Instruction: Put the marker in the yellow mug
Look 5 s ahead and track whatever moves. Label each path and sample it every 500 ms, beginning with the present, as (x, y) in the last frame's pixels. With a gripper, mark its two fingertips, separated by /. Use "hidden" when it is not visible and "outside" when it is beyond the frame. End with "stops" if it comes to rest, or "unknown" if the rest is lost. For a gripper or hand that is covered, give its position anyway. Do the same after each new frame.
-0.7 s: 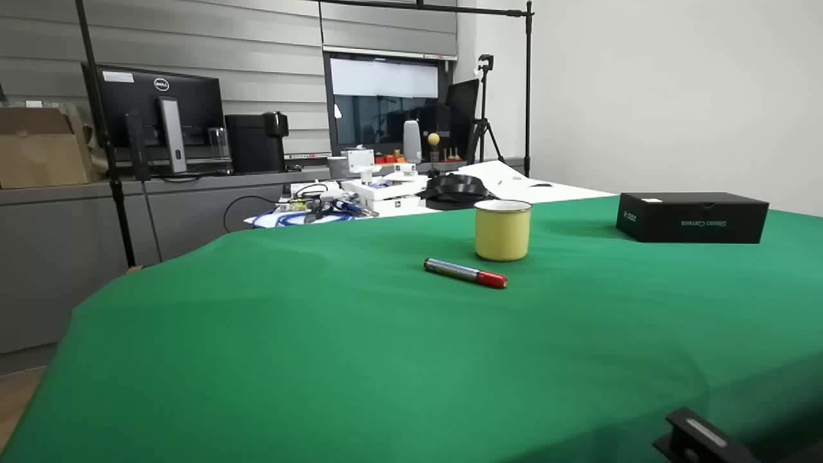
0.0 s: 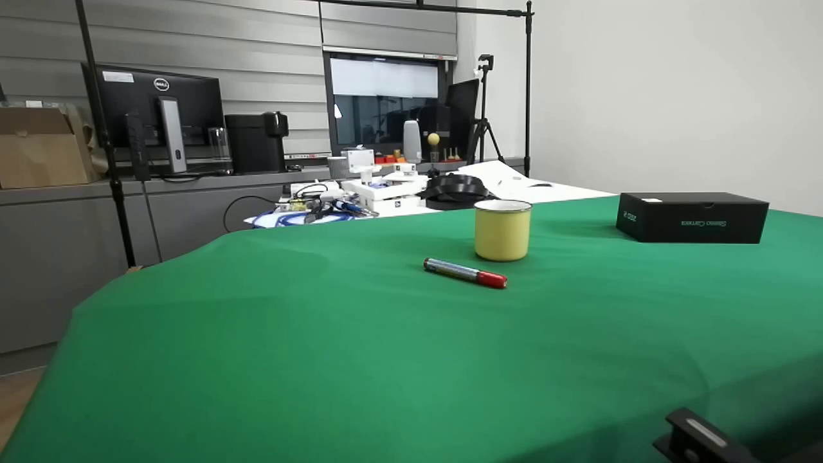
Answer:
gripper: outside outside outside (519, 55)/(491, 42) (483, 98)/(457, 94) (480, 108)/(453, 104) (476, 118)/(450, 117) (452, 184)/(425, 190) (453, 228)/(425, 242) (461, 247)/(433, 264) (463, 262)/(438, 280)

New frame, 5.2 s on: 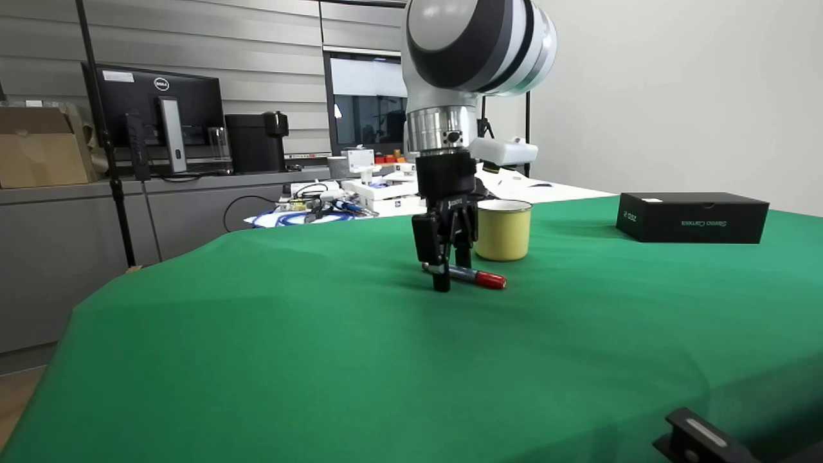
marker with red cap: (464, 274) (459, 277) (458, 277) (480, 242) (507, 203) (520, 165) (512, 158) (508, 177) (506, 196) (505, 206) (503, 216)
gripper: (463, 273)/(442, 288) (457, 277)/(450, 281) (455, 276)/(449, 280) (464, 251)/(458, 255) (506, 211)/(498, 212) (524, 177)/(512, 175) (512, 166)/(499, 163) (512, 189)/(499, 187) (511, 204)/(499, 202) (512, 201)/(484, 197) (507, 176)/(456, 167)

